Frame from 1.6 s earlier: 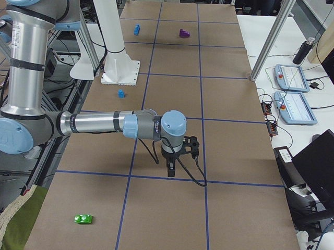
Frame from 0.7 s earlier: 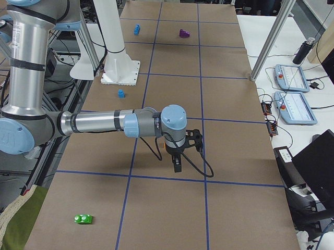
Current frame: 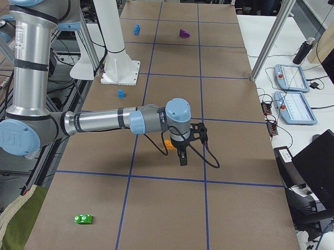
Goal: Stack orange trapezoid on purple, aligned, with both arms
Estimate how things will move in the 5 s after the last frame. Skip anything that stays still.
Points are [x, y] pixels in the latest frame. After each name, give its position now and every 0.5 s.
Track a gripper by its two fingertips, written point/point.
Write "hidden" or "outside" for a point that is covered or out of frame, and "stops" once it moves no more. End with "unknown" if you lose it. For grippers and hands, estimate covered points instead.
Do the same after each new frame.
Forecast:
purple trapezoid block: [184, 34] [184, 34] [184, 34] [184, 34] [184, 34] [184, 34] [184, 34] [184, 34] [186, 35] [185, 46] [183, 59]
robot's left gripper: outside/[185, 3] [187, 12]/[186, 17] [186, 24]/[186, 29] [184, 28]/[183, 34] [184, 32]/[183, 35] [184, 33]/[183, 36] [184, 34]/[183, 36] [183, 34]/[183, 36] [184, 35]/[184, 37] [187, 43]/[187, 45] [181, 59]/[182, 62]

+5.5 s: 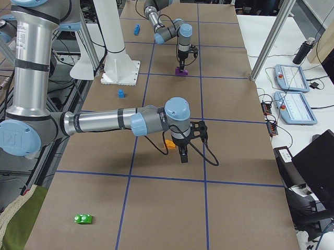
orange trapezoid block: [170, 144] [170, 144] [170, 144] [170, 144] [170, 144] [170, 144] [170, 144] [170, 144] [171, 141] [175, 133] [180, 121]
robot's left gripper: [181, 71]/[181, 74] [180, 73]/[180, 76] [180, 72]/[180, 77] [183, 63]/[182, 70] [185, 39]/[182, 45] [188, 30]/[184, 36] [188, 30]/[184, 36] [188, 30]/[184, 36] [188, 30]/[184, 36] [188, 30]/[184, 36] [188, 27]/[184, 32]
robot's right gripper: [182, 143]/[185, 160] [182, 143]/[185, 160] [182, 143]/[185, 160] [182, 142]/[185, 159] [181, 132]/[184, 148] [173, 130]/[174, 144] [170, 137]/[170, 150] [169, 138]/[169, 150] [167, 140]/[168, 150] [168, 141]/[168, 146] [178, 118]/[178, 123]

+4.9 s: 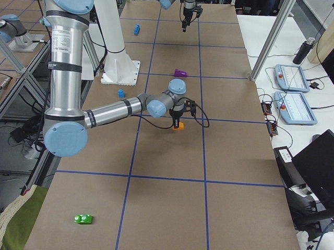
orange trapezoid block: [178, 126] [187, 93] [183, 80] [179, 68] stops
robot's left gripper: [188, 28]/[184, 33] [190, 18]/[186, 23] [190, 10]/[186, 15] stops
robot's right gripper: [176, 123]/[176, 128] [185, 91]/[185, 94] [181, 70]/[181, 74] [176, 66]/[177, 69] stops

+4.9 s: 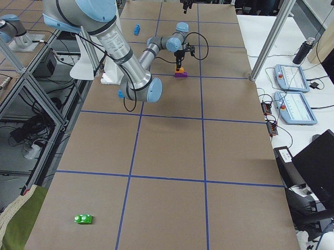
robot's left gripper: [189, 11]/[185, 15] [189, 11]/[185, 15] [189, 11]/[185, 15] [189, 11]/[185, 15] [189, 11]/[185, 15] [189, 11]/[185, 15] [189, 11]/[185, 15] [189, 11]/[185, 15] [190, 10]/[185, 14] [193, 4]/[189, 8] outside
robot's right gripper: [177, 68]/[178, 71] [177, 69]/[177, 71] [177, 69]/[177, 72] [177, 69]/[177, 72] [176, 69]/[176, 72] [176, 70]/[176, 73] [176, 66]/[177, 73] [178, 61]/[179, 69] [188, 62]/[188, 71] [201, 82]/[205, 92] [202, 117]/[209, 131]

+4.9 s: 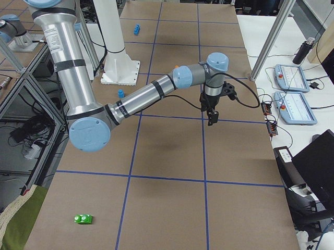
robot's right gripper: [203, 112]/[210, 125] [188, 141]/[194, 157] [182, 154]/[186, 172] [180, 157]/[184, 175] stops

